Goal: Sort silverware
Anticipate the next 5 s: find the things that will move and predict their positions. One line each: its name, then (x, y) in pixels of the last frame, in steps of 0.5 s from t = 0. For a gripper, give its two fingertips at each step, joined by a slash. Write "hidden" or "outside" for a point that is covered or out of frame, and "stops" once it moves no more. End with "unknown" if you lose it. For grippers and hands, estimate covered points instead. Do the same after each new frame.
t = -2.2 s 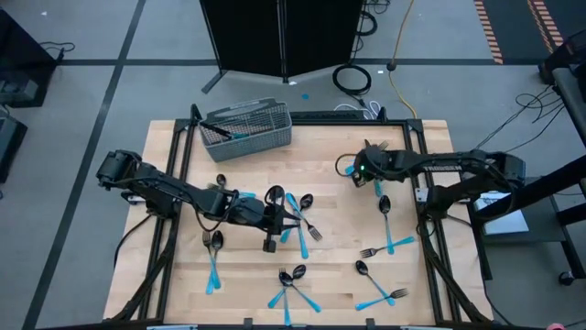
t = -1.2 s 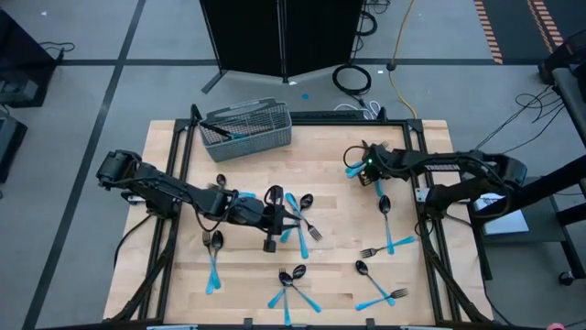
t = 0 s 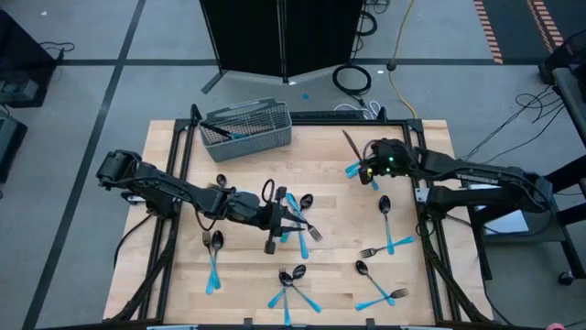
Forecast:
blue-handled knife: (360, 159) (349, 187) (337, 214) (331, 236) (333, 247) (329, 255) (328, 257) (327, 254) (326, 252) stops
robot's left gripper: (306, 224)/(305, 229) (316, 231)/(315, 236) (312, 248)/(310, 254) (306, 263)/(304, 270) (301, 261)/(300, 267) (318, 265)/(318, 272) (322, 250)/(322, 266) (327, 241)/(326, 262) (331, 242)/(331, 263) (332, 240)/(332, 255) (332, 240)/(332, 251)
robot's right gripper: (360, 163)/(360, 163) (338, 186)/(338, 186) (335, 215)/(335, 215) (329, 245)/(329, 245) (333, 252)/(333, 252) (328, 258)/(328, 257) (327, 259)/(327, 259) (327, 260)/(327, 259) (325, 254)/(325, 253) stops

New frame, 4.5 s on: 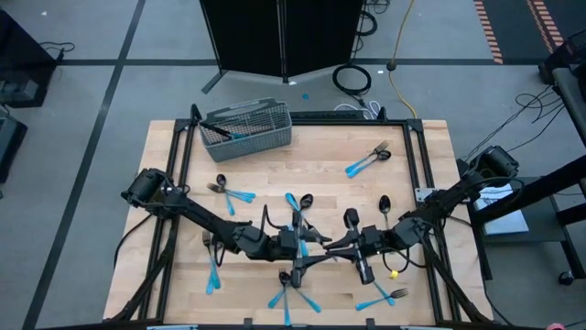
blue-handled knife: (326, 249) (325, 249) (325, 246) (324, 242) (313, 220) (281, 178) (249, 137) (241, 119) (244, 120) (247, 122) (249, 123)
robot's left gripper: (332, 240)/(332, 255) (332, 240)/(332, 251) (333, 243)/(333, 244) (332, 240)/(333, 242) (320, 221)/(321, 222) (250, 132)/(251, 133) (232, 109)/(233, 109) (238, 110)/(239, 110) (230, 111)/(238, 113) (204, 101)/(211, 104) (249, 152)/(252, 160)
robot's right gripper: (326, 251)/(325, 250) (325, 249)/(325, 249) (325, 249)/(325, 248) (326, 252)/(325, 244) (332, 233)/(333, 223) (332, 234)/(333, 224) (326, 231)/(328, 221) stops

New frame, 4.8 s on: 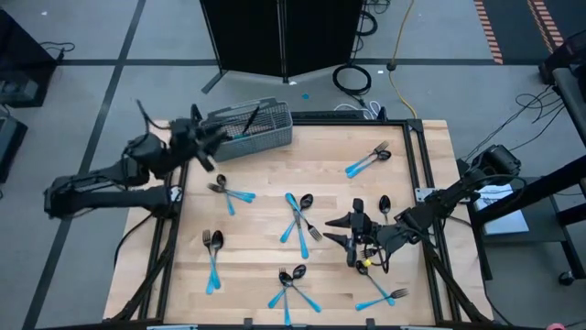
robot's left gripper: (226, 126)/(231, 133) (281, 196)/(282, 207) (298, 226)/(297, 237) (297, 231)/(296, 242) (297, 233)/(297, 244) (298, 238)/(296, 249) (290, 258)/(287, 269) (270, 258)/(269, 268) (267, 260)/(267, 271) (291, 246)/(290, 256) (300, 227)/(296, 235)
robot's right gripper: (323, 233)/(325, 223) (323, 231)/(325, 222) (322, 232)/(324, 223) (330, 225)/(333, 217) (329, 224)/(332, 216) (328, 223)/(331, 215) (339, 249)/(339, 240) (361, 248)/(361, 239) (369, 259)/(368, 250) (360, 260)/(360, 251) (360, 262)/(361, 252)

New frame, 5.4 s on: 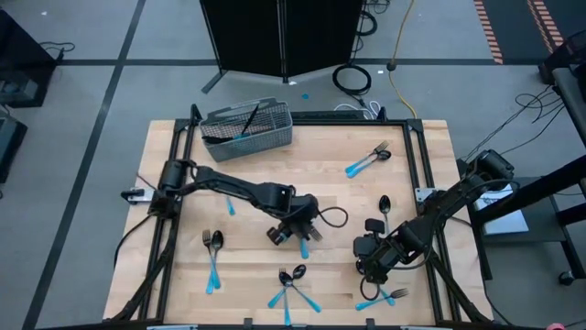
blue-handled knife: (299, 230) (299, 230) (299, 230) (300, 230) (295, 222) (289, 216) (281, 210) (264, 191) (236, 138) (215, 111) (218, 112)
robot's left gripper: (304, 225)/(297, 231) (304, 222)/(297, 227) (299, 223)/(295, 227) (296, 227)/(296, 227) (284, 224)/(284, 224) (279, 212)/(279, 212) (280, 204)/(280, 204) (266, 184)/(266, 184) (239, 138)/(239, 138) (214, 107)/(214, 107) (219, 115)/(219, 115)
robot's right gripper: (360, 259)/(360, 250) (360, 259)/(360, 250) (359, 260)/(360, 251) (358, 257)/(359, 248) (360, 260)/(360, 251) (354, 250)/(354, 241) (352, 249)/(353, 240) (349, 251)/(350, 241) (347, 246)/(347, 237) stops

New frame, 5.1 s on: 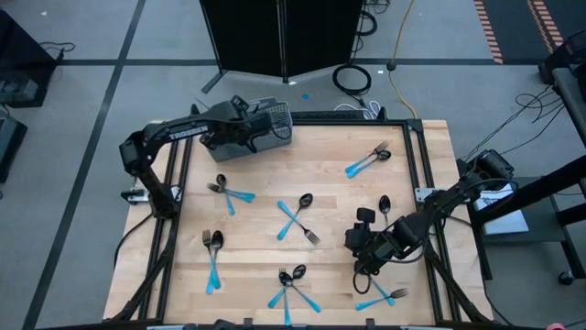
blue-handled knife: (220, 114) (225, 121) (225, 132) (224, 135) hidden (224, 135) stops
robot's left gripper: (219, 116)/(219, 116) (225, 121)/(225, 121) (229, 123)/(226, 126) (228, 122)/(224, 127) (225, 135)/(225, 143) (250, 181)/(250, 188) (263, 216)/(261, 224) (298, 227)/(294, 233) (302, 221)/(299, 227) (303, 223)/(299, 229) (302, 227)/(302, 227)
robot's right gripper: (345, 244)/(346, 234) (344, 244)/(345, 234) (345, 244)/(345, 234) (344, 244)/(345, 234) (340, 239)/(341, 229) (334, 232)/(335, 222) (334, 234)/(335, 224) (338, 236)/(340, 227) stops

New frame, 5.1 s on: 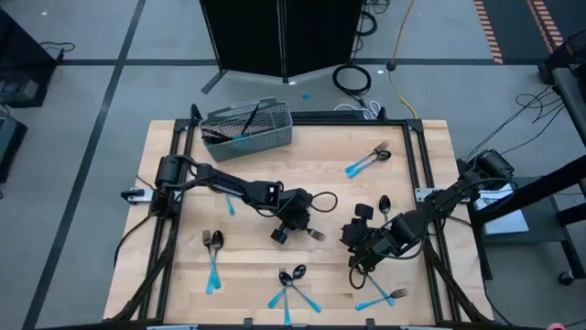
blue-handled fork: (301, 225) (290, 199) (278, 173) (266, 148) (258, 121) (252, 99) (255, 100) hidden (226, 138) stops
robot's left gripper: (304, 227)/(304, 227) (314, 212)/(314, 213) (334, 202)/(334, 202) (283, 128)/(283, 128) (247, 95)/(247, 95) (255, 90)/(255, 90) (259, 95)/(259, 95) (260, 97)/(262, 97) (261, 96)/(263, 97) (268, 122)/(270, 123) (249, 179)/(249, 181)

